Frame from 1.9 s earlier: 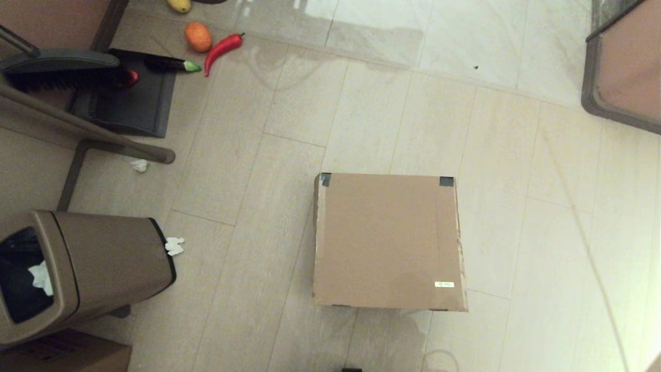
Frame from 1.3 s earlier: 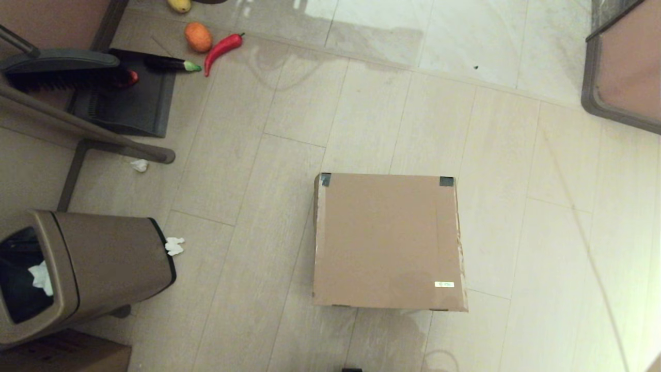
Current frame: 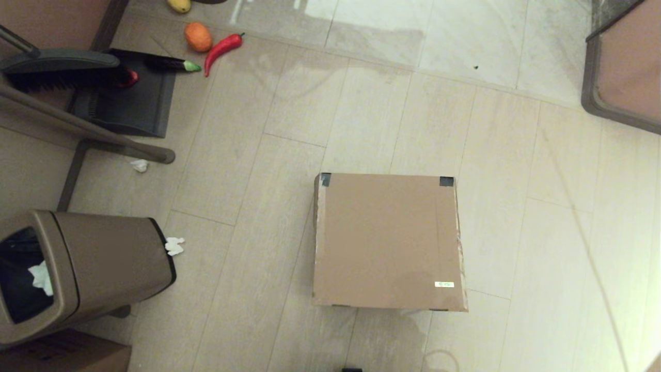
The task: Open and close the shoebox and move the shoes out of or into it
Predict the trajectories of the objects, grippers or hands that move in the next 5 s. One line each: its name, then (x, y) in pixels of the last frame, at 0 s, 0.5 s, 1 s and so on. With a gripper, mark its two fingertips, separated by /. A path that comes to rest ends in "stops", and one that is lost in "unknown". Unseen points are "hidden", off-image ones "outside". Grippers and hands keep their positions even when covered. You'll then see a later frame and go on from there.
cardboard shoebox with hinged lid: (389, 242) (389, 242) (389, 242) (389, 242) (389, 242) (389, 242) (388, 245) (392, 246) (401, 247) (408, 252) (412, 258)
robot's left gripper: outside outside (95, 275)/(98, 275) (224, 268)/(225, 268) (273, 251)/(274, 251) (303, 250)/(304, 250) (316, 254)/(317, 254) (323, 252)/(324, 252) (326, 253)/(328, 253) (328, 266)/(329, 266) (326, 269)/(327, 269)
robot's right gripper: outside outside (607, 277)/(609, 277) (488, 269)/(489, 269) (470, 261)/(471, 262) (465, 273)/(466, 273) (454, 281)/(455, 282) (459, 290)/(460, 291) (474, 293)/(474, 293) (478, 293)/(478, 294) (485, 288)/(485, 289)

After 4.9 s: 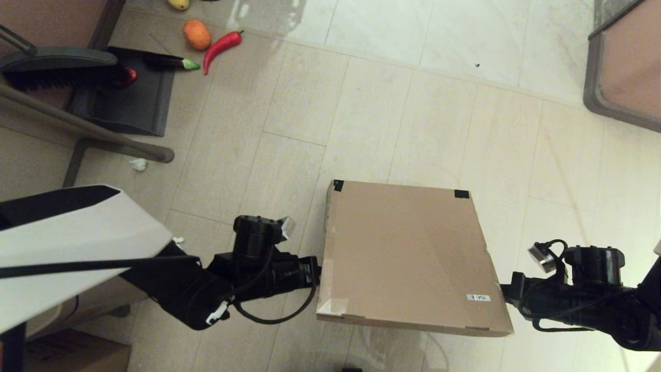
cardboard shoebox with hinged lid: (411, 258) (415, 257) (417, 253) (419, 249) (413, 226) (414, 183) (399, 195) (393, 203) stops
robot's left gripper: (326, 270)/(327, 270) (323, 264)/(325, 264) (319, 255)/(320, 255) (302, 232)/(303, 232) (292, 219)/(293, 219) (285, 220)/(286, 220) (274, 222)/(275, 222) (241, 228)/(243, 228) (198, 242)/(199, 241) (188, 247)/(190, 247) (195, 254)/(197, 254)
robot's right gripper: (483, 290)/(484, 291) (487, 278)/(487, 279) (489, 275)/(489, 276) (494, 265)/(494, 266) (511, 219)/(510, 221) (518, 160)/(518, 162) (499, 173)/(499, 174) (460, 215)/(461, 215) (465, 236)/(467, 236) (475, 241)/(476, 241) (459, 240)/(461, 240)

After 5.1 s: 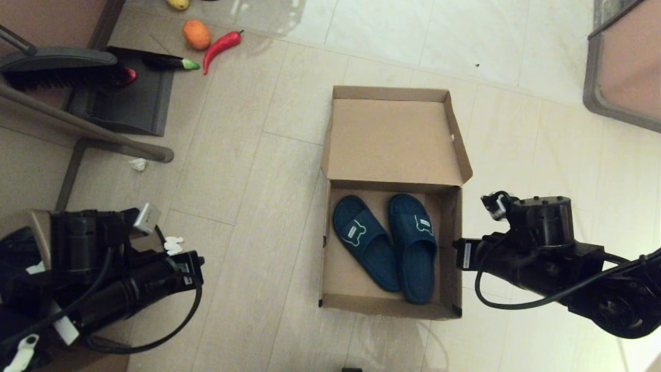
blue slipper with bear logo: (413, 247) (413, 247) (413, 247) (413, 247) (414, 249) (428, 262) (463, 256) (502, 244) (531, 235) (515, 232) (500, 229)
robot's left gripper: (196, 255)/(198, 255) (199, 249)/(200, 249) (200, 246)/(202, 246) (206, 247)/(208, 247) (207, 251)/(209, 250) (207, 253)/(209, 253) (205, 260)/(207, 260) (211, 257)/(212, 257) (211, 245)/(212, 245) stops
robot's right gripper: (457, 244)/(458, 244) (431, 255)/(448, 259) (403, 244)/(430, 257) (391, 230)/(417, 249) (395, 228)/(406, 237) (407, 239)/(410, 241) (428, 221)/(431, 223) (528, 196)/(531, 199) (516, 208)/(519, 210) (498, 216)/(513, 225) (486, 215)/(514, 230)

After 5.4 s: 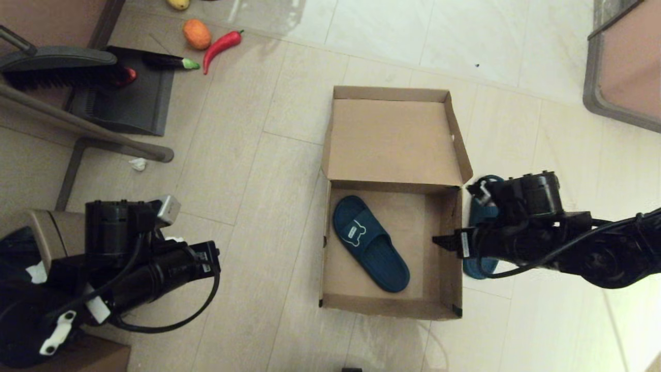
blue slipper with bear logo: (370, 243) (370, 243) (370, 243) (370, 243) (370, 243) (366, 240) (366, 234) (397, 213) (487, 185) (523, 201) (504, 225)
robot's right gripper: (437, 238)/(476, 234) (402, 250)/(441, 234) (384, 251)/(419, 236) (375, 244)/(409, 231) (375, 241)/(399, 234) (381, 235)/(383, 234) (379, 233)/(382, 232) (411, 205)/(413, 204) (534, 171)/(537, 171) (568, 204)/(571, 205) (536, 225)/(539, 226)

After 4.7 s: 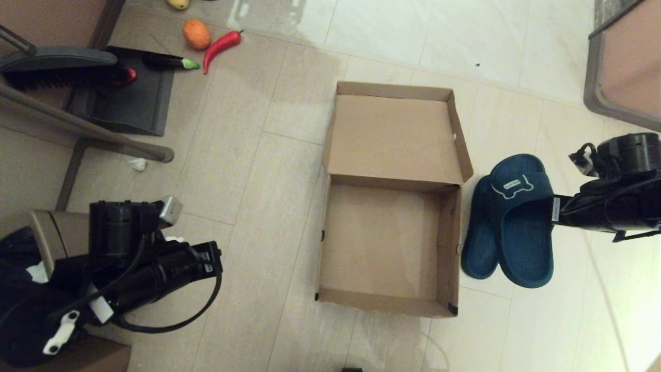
cardboard shoebox with hinged lid: (393, 199) (383, 198) (376, 197) (375, 197) (372, 196) (370, 194) stops
blue slipper with bear logo: (522, 219) (489, 230) (466, 235) (457, 230) (450, 228) (444, 225) (447, 218) (454, 211) stops
robot's left gripper: (215, 247)/(217, 247) (207, 248)/(208, 248) (202, 249)/(204, 249) (201, 252)/(203, 252) (201, 254)/(202, 254) (198, 257)/(200, 257) (198, 262)/(200, 262) stops
robot's right gripper: (556, 215)/(560, 216) (514, 229)/(517, 229) (491, 234)/(493, 234) (476, 229)/(479, 230) (469, 230)/(472, 231) (463, 223)/(465, 224) (467, 216)/(470, 217) (477, 209)/(479, 210) (466, 209)/(490, 217) (464, 225)/(502, 238) (464, 221)/(504, 235)

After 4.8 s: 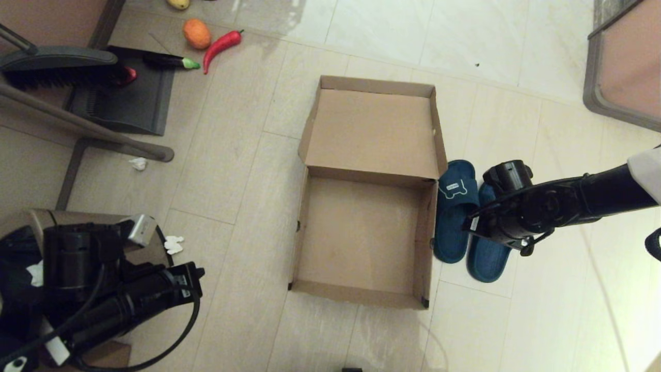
blue slipper with bear logo: (494, 230) (496, 230) (497, 229) (496, 226) (494, 222) (496, 224) (515, 225) (529, 229) (480, 237) (419, 253) (403, 256)
blue slipper with bear logo: (454, 211) (454, 211) (454, 211) (454, 211) (456, 211) (458, 214) (470, 216) (475, 222) (425, 231) (368, 246) (355, 250)
robot's right gripper: (465, 227)/(506, 243) (471, 210)/(509, 219) (470, 209)/(507, 218) (471, 204)/(508, 213) (477, 208)/(498, 214) (480, 215)/(484, 217) (493, 215)/(498, 216) (519, 212)/(525, 213) (455, 227)/(461, 228) (387, 242)/(393, 243) (372, 257)/(377, 257)

